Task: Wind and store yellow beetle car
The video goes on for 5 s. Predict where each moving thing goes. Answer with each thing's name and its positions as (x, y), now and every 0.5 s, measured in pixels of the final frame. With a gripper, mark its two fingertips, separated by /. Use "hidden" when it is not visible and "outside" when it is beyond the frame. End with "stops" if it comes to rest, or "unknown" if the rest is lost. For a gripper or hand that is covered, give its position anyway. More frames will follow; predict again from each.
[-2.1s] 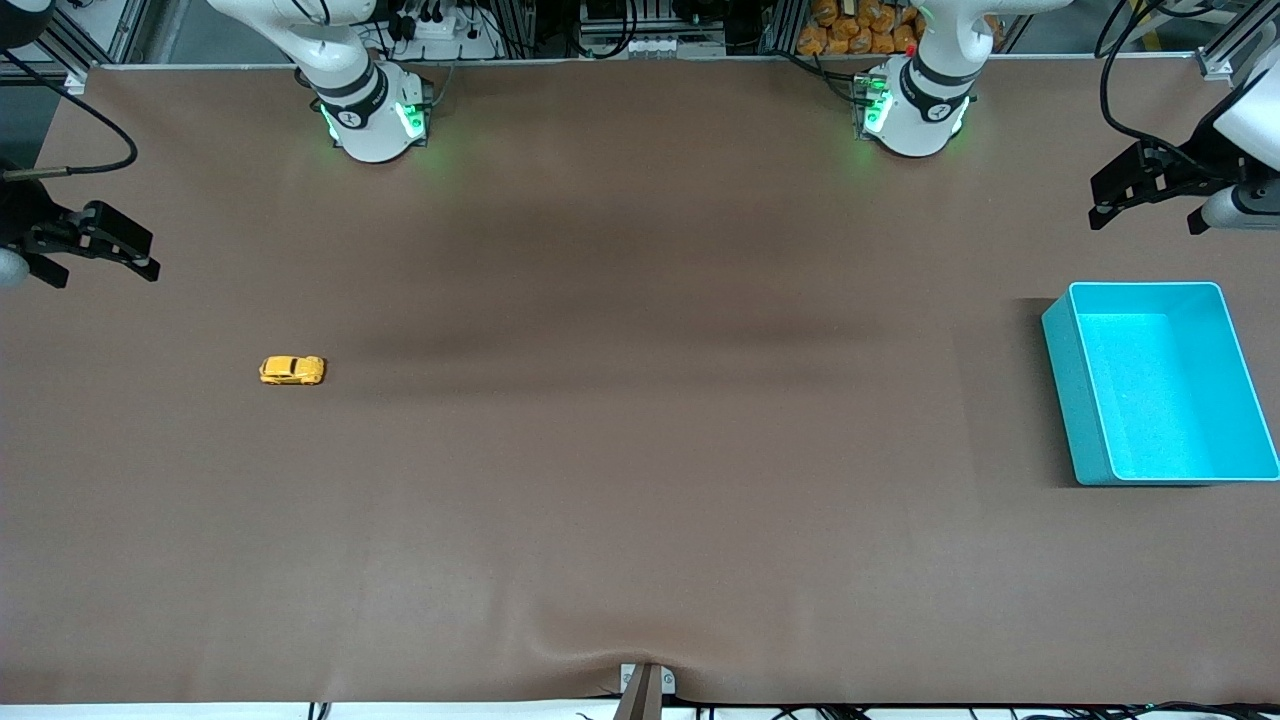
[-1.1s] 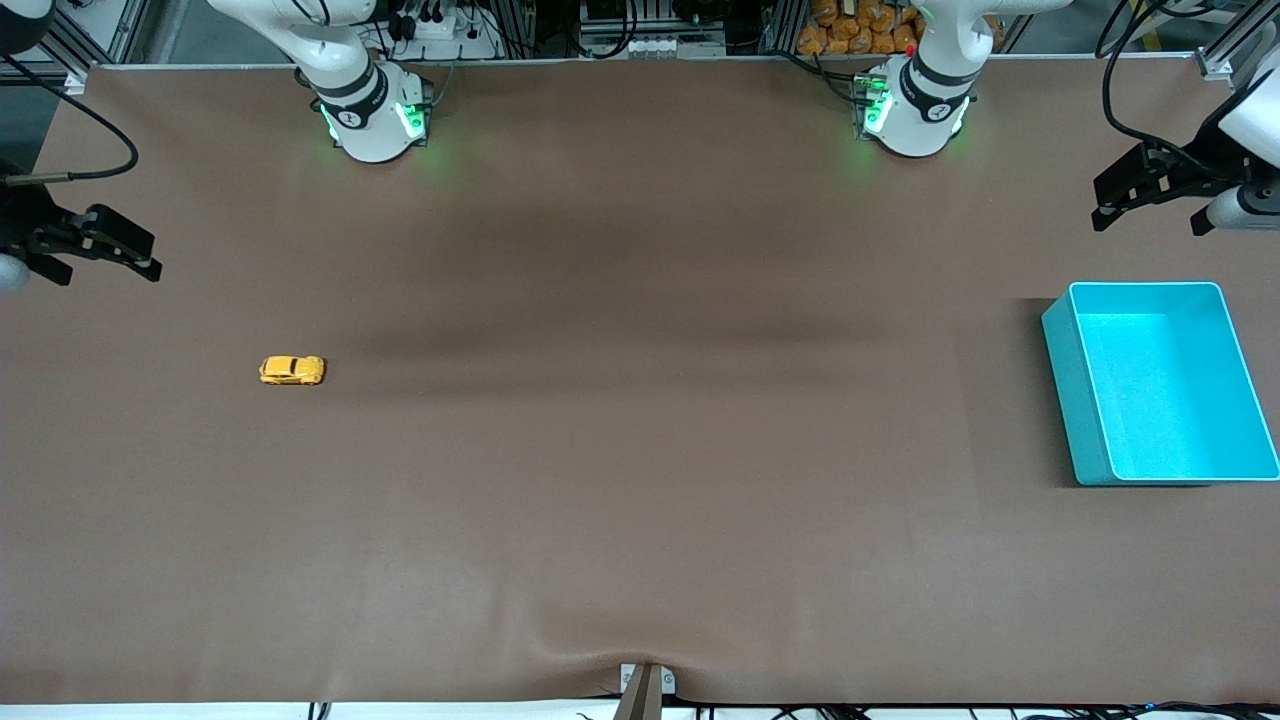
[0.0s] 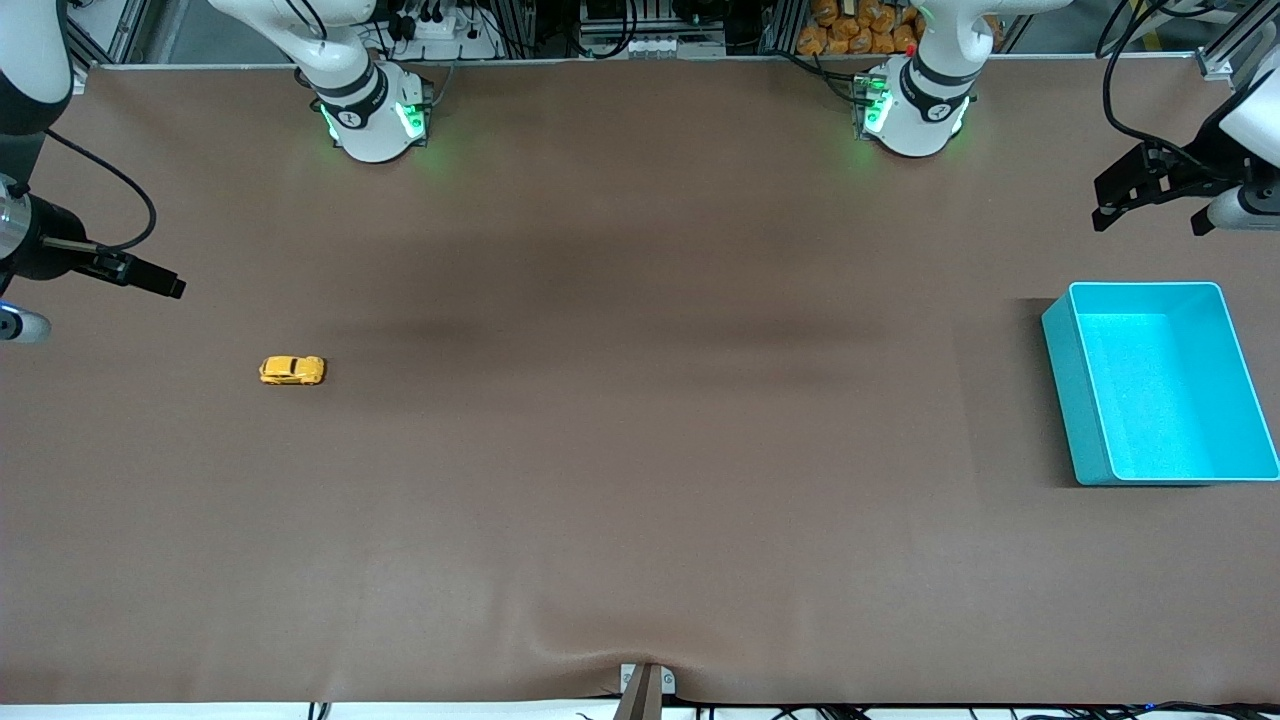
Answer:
robot's right gripper: (111, 268)/(179, 289) (143, 281)/(201, 313) (207, 302)/(240, 353) (250, 310)/(258, 367) (263, 309)/(266, 366) (267, 319)/(267, 375) (262, 328)/(251, 381) (278, 341)/(262, 391) (296, 345)/(285, 394) (280, 350)/(268, 392) (286, 354)/(276, 393)

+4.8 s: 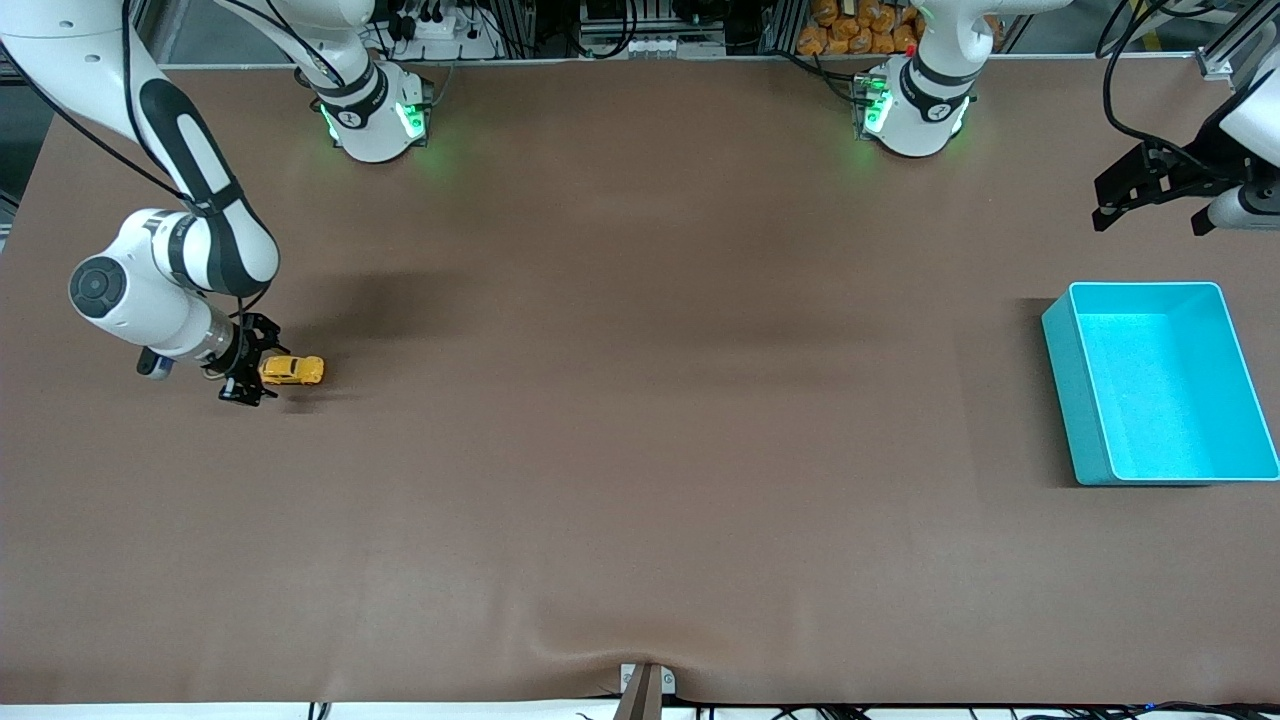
yellow beetle toy car: (292, 370) (292, 370) (292, 370) (292, 370) (292, 370) (288, 369) (276, 368) (261, 368) (246, 368) (232, 368) (218, 368)
robot's right gripper: (283, 354)/(272, 394) (288, 354)/(278, 391) (292, 352)/(283, 385) (291, 358)/(285, 379) (291, 358)/(286, 378) (288, 358)/(283, 378) (278, 358)/(273, 378) (261, 358)/(256, 377) (243, 358)/(238, 377) (224, 357)/(219, 376) (209, 357)/(203, 376)

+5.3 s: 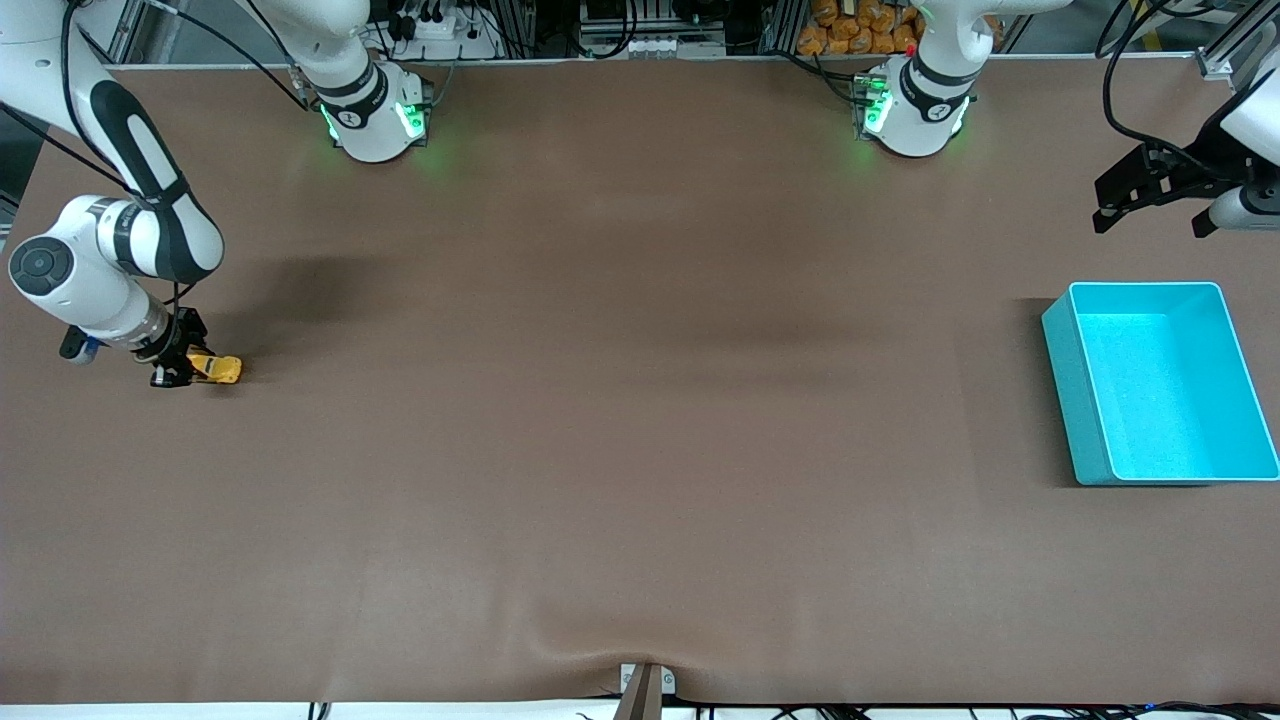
yellow beetle toy car: (210, 368) (206, 368) (202, 368) (276, 371) (437, 369) (675, 362) (903, 356) (959, 349) (1014, 342) stops
robot's left gripper: (1100, 226)/(1191, 229) (1100, 226)/(1191, 229) (1101, 226)/(1192, 229) (1102, 226)/(1192, 229) (1102, 226)/(1193, 229) (1102, 226)/(1193, 229) (1103, 226)/(1194, 229) (1096, 229)/(1186, 233) (1104, 240)/(1192, 242) (1124, 255)/(1209, 251) (1091, 293)/(1164, 280)
robot's right gripper: (207, 357)/(201, 376) (204, 357)/(198, 376) (199, 356)/(193, 376) (202, 341)/(193, 385) (152, 322)/(140, 379) (128, 307)/(124, 367) (112, 306)/(115, 368) (120, 320)/(143, 379) (138, 331)/(178, 378) (151, 315)/(203, 348) (138, 296)/(206, 307)

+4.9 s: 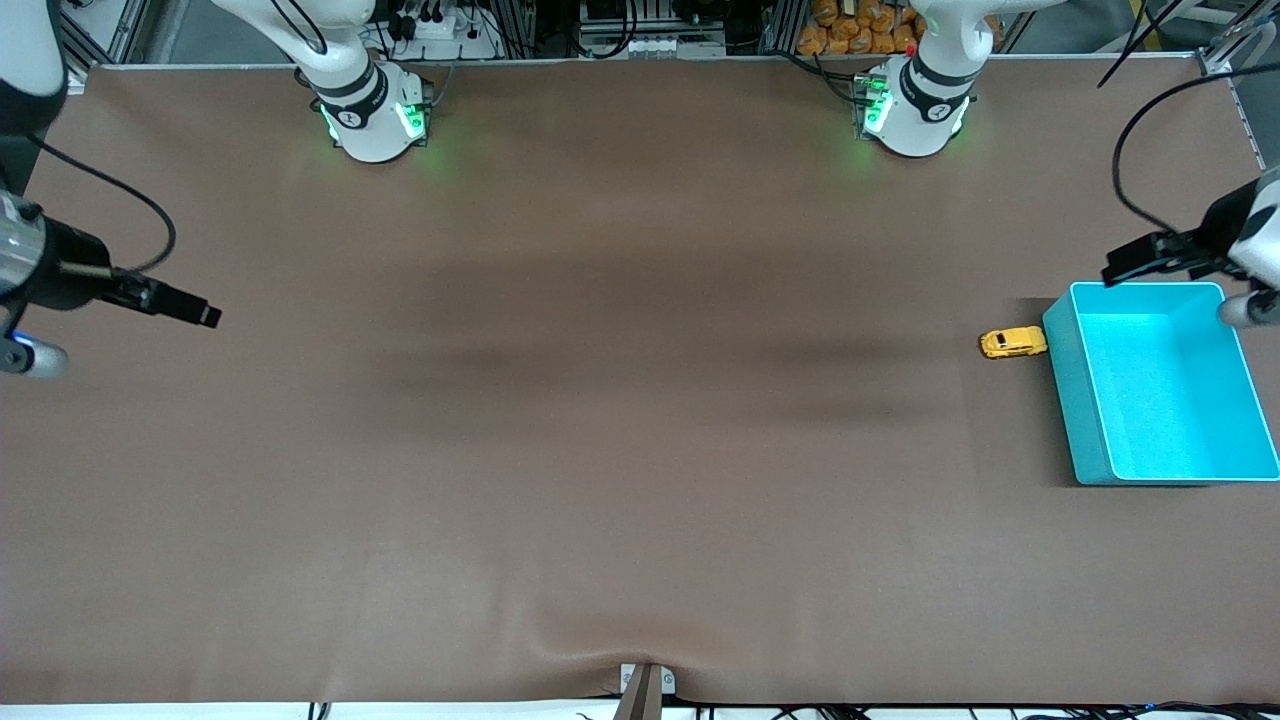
yellow beetle toy car: (1014, 342) (1014, 342) (1014, 342) (1014, 342) (1014, 342) (1014, 342) (1014, 342) (1013, 345) (1009, 354) (1000, 365) (1051, 372)
robot's left gripper: (1107, 280)/(1185, 272) (1054, 326)/(1115, 301) (1015, 346)/(1060, 312) (1000, 352)/(1028, 309) (1028, 352)/(1035, 304) (1027, 349)/(1026, 303) (1018, 361)/(1014, 316) (1012, 362)/(1009, 325) (995, 373)/(994, 350) (980, 382)/(982, 357) (1048, 390)/(1055, 364)
robot's right gripper: (150, 299)/(214, 316) (112, 288)/(184, 289) (89, 261)/(166, 262) (76, 259)/(151, 262) (53, 251)/(128, 254) (63, 252)/(139, 253) (61, 252)/(138, 253) (60, 252)/(137, 253) (61, 252)/(138, 253) (63, 252)/(140, 253) (48, 248)/(130, 251)

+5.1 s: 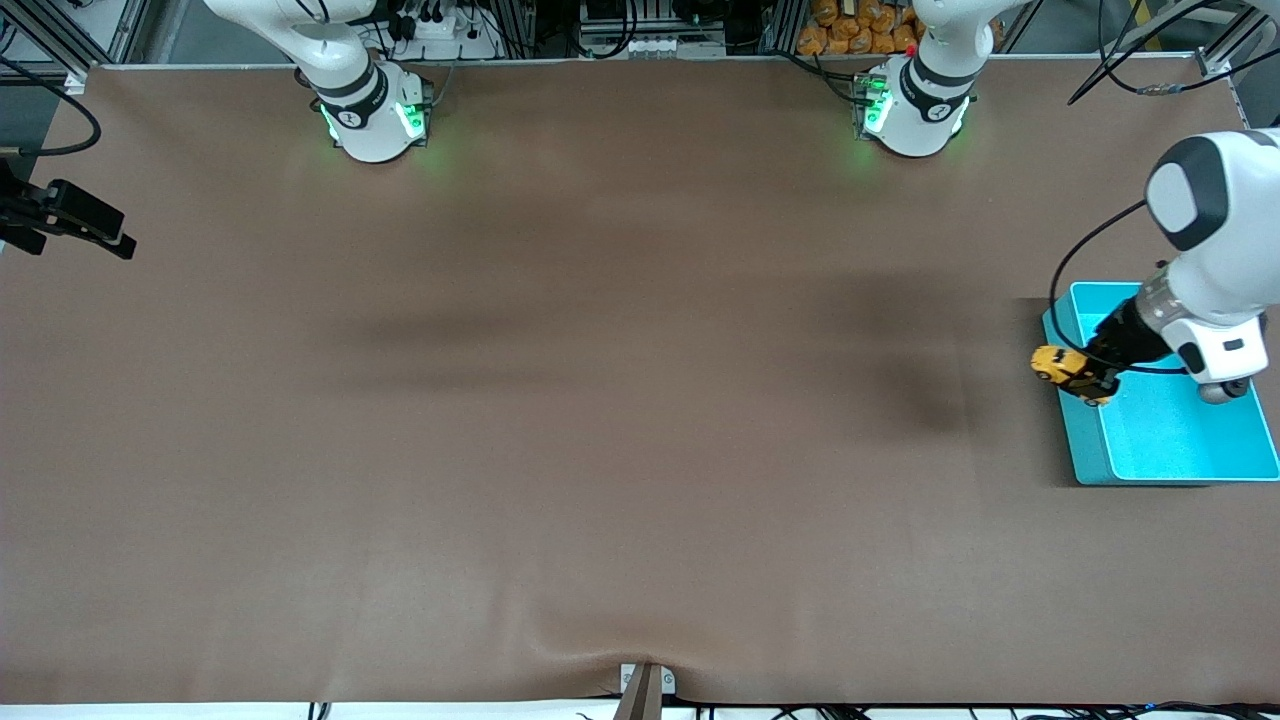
yellow beetle toy car: (1072, 374) (1123, 373) (1158, 378) (1174, 387) (1167, 396) (1152, 398) (1132, 398) (1121, 398) stops
robot's left gripper: (1067, 389)/(1076, 364) (1112, 384)/(1128, 363) (1146, 387)/(1169, 371) (1163, 391)/(1190, 382) (1154, 401)/(1183, 399) (1132, 400)/(1159, 399) (1110, 399)/(1137, 398) (1115, 408)/(1166, 406) (1169, 376)/(1243, 376) (1119, 336)/(1198, 335) (1095, 283)/(1177, 280)

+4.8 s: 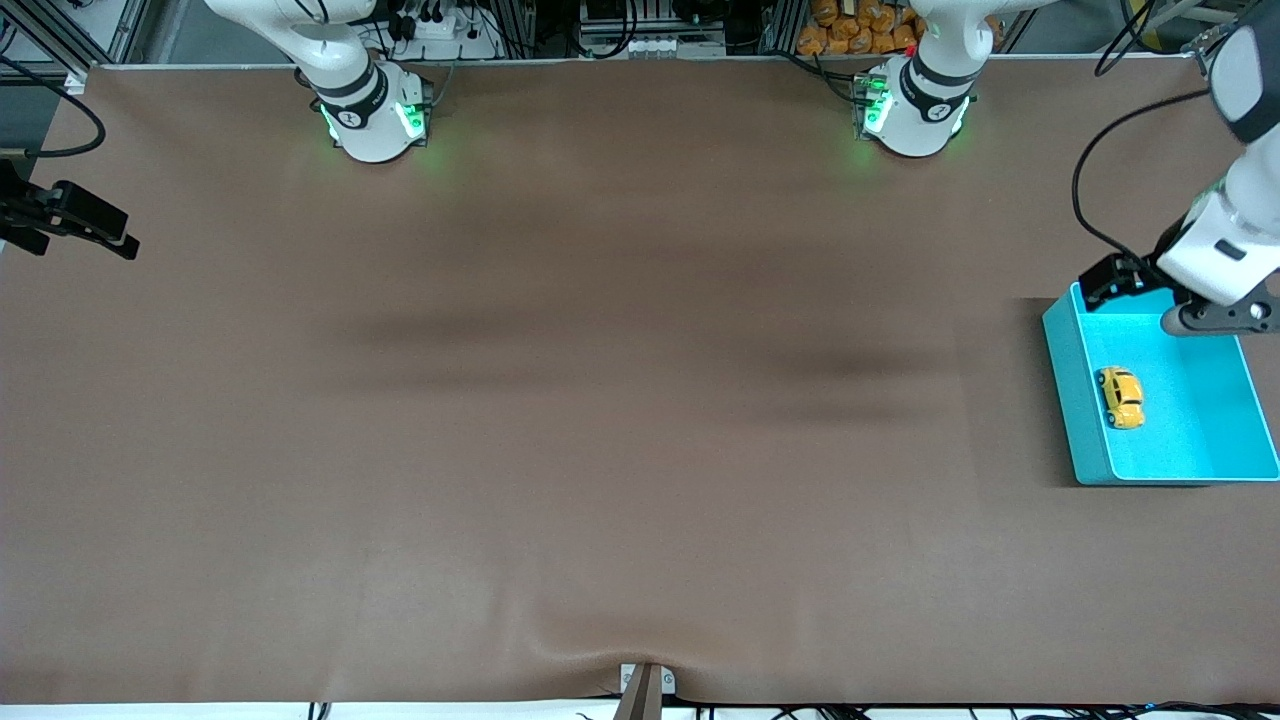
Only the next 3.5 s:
robot's left gripper: (1092, 307)/(1174, 304) (1111, 243)/(1199, 240) (1111, 218)/(1200, 216) (1113, 210)/(1202, 207) stops

